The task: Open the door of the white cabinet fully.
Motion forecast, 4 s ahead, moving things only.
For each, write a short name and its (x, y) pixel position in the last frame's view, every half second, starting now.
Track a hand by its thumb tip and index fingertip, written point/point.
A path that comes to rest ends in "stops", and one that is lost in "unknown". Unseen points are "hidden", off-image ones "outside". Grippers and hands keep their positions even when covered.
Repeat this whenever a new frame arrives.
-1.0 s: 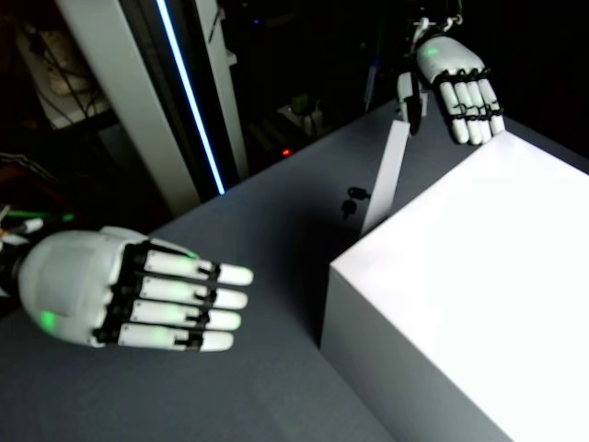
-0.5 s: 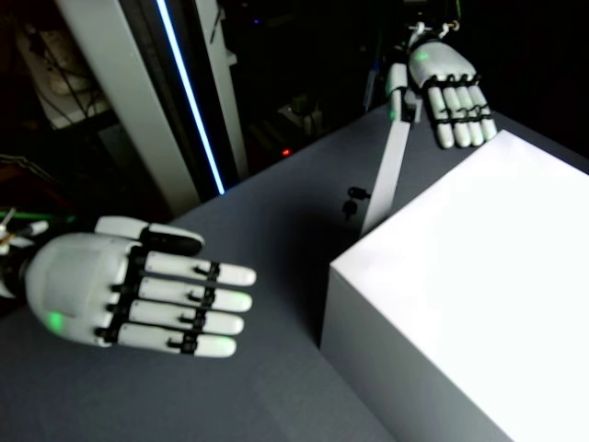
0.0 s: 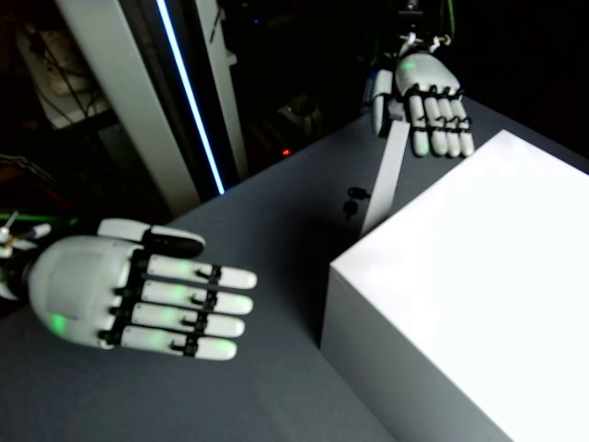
white cabinet door: (375, 217) (373, 216) (350, 215) (325, 219) (294, 229) (275, 244) (255, 259) stops
left robot hand: (204, 244)/(257, 280) (206, 245)/(258, 280) (206, 245)/(259, 280) (207, 247)/(260, 282) (208, 248)/(260, 284) (207, 250)/(258, 285) (206, 251)/(257, 286) (206, 253)/(258, 290) (195, 262)/(240, 304)
right robot hand: (379, 136)/(421, 156) (365, 140)/(405, 162) (351, 141)/(376, 176) (323, 151)/(336, 187) (298, 168)/(307, 203) (300, 169)/(305, 205) (301, 170)/(302, 206) (348, 148)/(369, 180) (394, 123)/(454, 129)

